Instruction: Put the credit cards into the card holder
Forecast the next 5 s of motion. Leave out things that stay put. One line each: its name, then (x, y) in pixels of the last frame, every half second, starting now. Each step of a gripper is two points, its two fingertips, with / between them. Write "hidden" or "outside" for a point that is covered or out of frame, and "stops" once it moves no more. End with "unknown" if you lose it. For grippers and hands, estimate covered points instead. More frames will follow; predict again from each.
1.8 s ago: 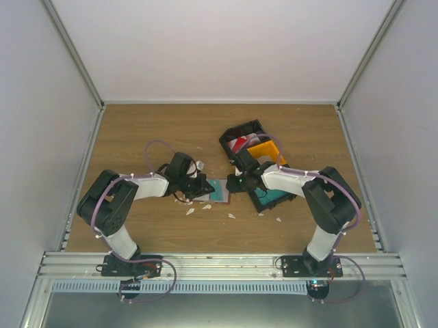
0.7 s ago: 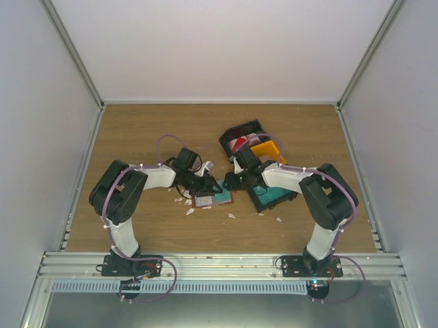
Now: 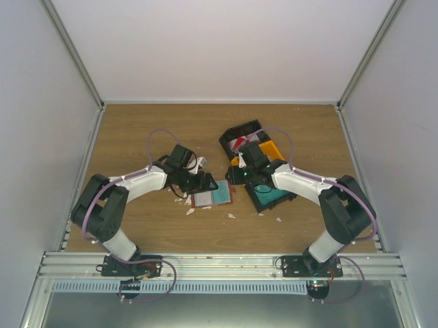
robot's left gripper: (205, 190)/(218, 187) (184, 192)/(201, 188) (185, 198)/(199, 193) (190, 199)/(201, 194) stops
robot's right gripper: (226, 177)/(236, 176) (225, 190)/(237, 189) (225, 193)/(237, 194) (223, 198)/(234, 199) (219, 193)/(227, 195) (218, 191)/(226, 193) (226, 190)/(234, 192) (227, 184)/(237, 185) (228, 184)/(241, 184) (225, 183)/(235, 184) (220, 185)/(229, 186)

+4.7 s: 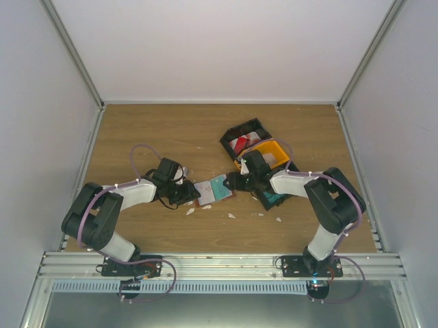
brown leather card holder: (214, 190) (208, 191) (209, 192) (208, 193) (207, 192) (207, 191) (207, 191) (207, 191) (207, 193) stops
robot's left gripper: (193, 198)/(200, 195) (193, 198)/(200, 195) (195, 197)/(202, 194) (189, 197)/(196, 194) (189, 193)/(199, 190) (195, 195)/(203, 193) (191, 190)/(204, 187) (197, 175)/(207, 173) (199, 184)/(202, 184) (193, 196)/(197, 194) (193, 197)/(197, 195)
robot's right gripper: (224, 183)/(233, 185) (217, 185)/(226, 186) (207, 191)/(215, 192) (203, 194)/(211, 194) (202, 192)/(210, 193) (203, 191)/(212, 191) (204, 200)/(213, 197) (208, 201)/(215, 198) (213, 198)/(219, 197) (209, 199)/(216, 197) (213, 214)/(218, 212)

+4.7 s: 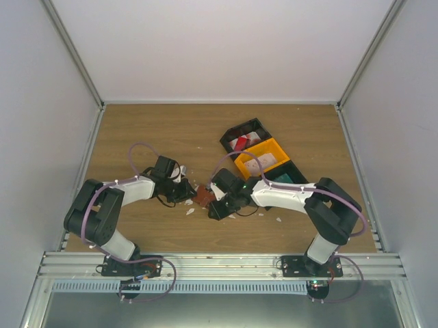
brown leather card holder: (206, 197) (207, 193) (205, 186) (205, 185) (205, 185) (205, 182) (207, 179) (207, 178) stops
robot's left gripper: (193, 196)/(197, 195) (192, 198)/(197, 195) (185, 182)/(196, 179) (189, 181)/(199, 178) stops
robot's right gripper: (210, 216)/(215, 213) (217, 205)/(222, 203) (216, 189)/(221, 188) (220, 184)/(226, 181) (211, 195)/(221, 187) (211, 186)/(219, 180) (220, 177)/(229, 172) (212, 177)/(219, 173) (215, 169)/(218, 168) (221, 167)/(221, 167) (223, 168)/(223, 167)

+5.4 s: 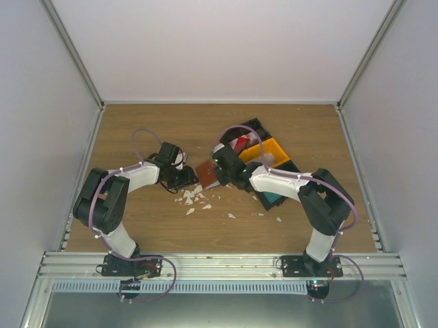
robot's left gripper: (189, 183)/(198, 180) (188, 183)/(198, 180) (188, 183)/(198, 180) (189, 185)/(196, 183) (192, 179)/(200, 177) (194, 180)/(199, 179) (194, 180)/(199, 179) (194, 179)/(200, 179) (194, 179)/(200, 179) (194, 179)/(201, 179) (200, 179)/(207, 178)
robot's right gripper: (219, 169)/(227, 164) (216, 176)/(220, 175) (212, 185)/(212, 185) (214, 179)/(217, 178) (214, 179)/(219, 175) (214, 179)/(219, 174) (224, 169)/(229, 165) (217, 166)/(223, 163) (212, 174)/(217, 172) (216, 178)/(222, 175) (218, 178)/(223, 176)

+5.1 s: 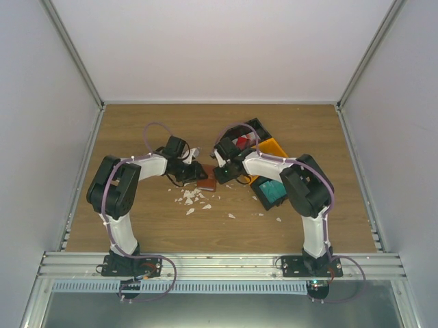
brown leather card holder: (207, 178) (207, 178) (203, 143) (203, 130) (205, 130) (207, 127) (210, 125) (210, 135) (208, 141) (212, 160) (218, 180)
robot's left gripper: (201, 180)/(208, 178) (204, 180)/(206, 179) (200, 146)/(203, 147) (199, 131)/(201, 135) (201, 128)/(202, 131) (199, 125)/(206, 136) (182, 125)/(199, 140) (196, 150)/(207, 150) (202, 146)/(204, 145) (204, 159)/(205, 158) (215, 189)/(216, 188)
robot's right gripper: (218, 178)/(223, 176) (223, 174)/(232, 171) (224, 139)/(238, 137) (216, 128)/(223, 130) (215, 127)/(219, 134) (213, 131)/(214, 133) (218, 127)/(219, 128) (218, 137)/(219, 137) (215, 144)/(215, 144) (219, 157)/(226, 157) (233, 172)/(247, 174)

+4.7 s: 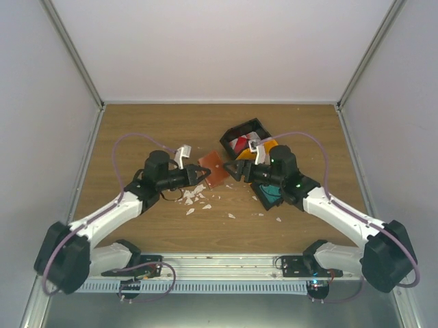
brown leather card holder: (214, 170) (220, 186) (222, 197) (220, 198) stops
robot's left gripper: (208, 172)/(209, 171) (218, 194)/(220, 193) (214, 199)/(219, 198) (203, 198)/(212, 197) (201, 206)/(207, 205) (203, 205)/(209, 203) (204, 205)/(211, 203) (204, 184)/(213, 182) (211, 184)/(219, 183) (216, 186)/(219, 186) (212, 177)/(218, 177)
robot's right gripper: (224, 165)/(234, 165) (237, 177)/(251, 179) (241, 185)/(255, 188) (231, 193)/(245, 192) (222, 201)/(235, 198) (229, 198)/(233, 197) (232, 196)/(232, 196) (229, 192)/(229, 192) (225, 187)/(225, 187) (220, 190)/(221, 190) (225, 185)/(231, 184)

